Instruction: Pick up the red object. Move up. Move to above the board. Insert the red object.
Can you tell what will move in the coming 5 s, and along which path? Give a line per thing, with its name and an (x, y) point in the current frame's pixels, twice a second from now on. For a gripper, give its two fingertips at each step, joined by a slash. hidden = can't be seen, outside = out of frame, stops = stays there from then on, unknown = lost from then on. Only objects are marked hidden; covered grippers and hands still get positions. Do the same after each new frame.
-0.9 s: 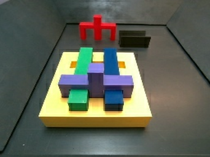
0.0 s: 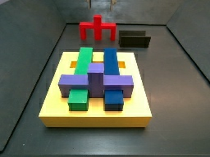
red three-legged block: (97, 28) (97, 28) (97, 28) (98, 28) (99, 28) (98, 27) (98, 19) hidden hidden hidden (99, 1)
robot gripper: (90, 9)/(111, 11) (89, 17)/(110, 19) (88, 20)/(108, 22) (94, 20)/(103, 21) (95, 20)/(103, 21) (95, 19)/(103, 20) (94, 11)/(103, 12) outside outside outside outside

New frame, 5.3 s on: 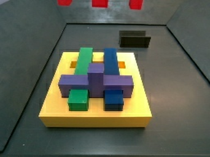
red three-legged block: (100, 3) (100, 16) (100, 30) (99, 36) (99, 37) (99, 36) (98, 40) (97, 47) (97, 49) (98, 49) (98, 50)
robot gripper: outside outside (92, 26)/(109, 27) (91, 26)/(108, 27) (92, 27)/(108, 28) (91, 27)/(108, 27) (90, 31)/(106, 32) (90, 38)/(105, 39) (90, 40)/(105, 41) (91, 41)/(106, 42) (92, 41)/(107, 42)

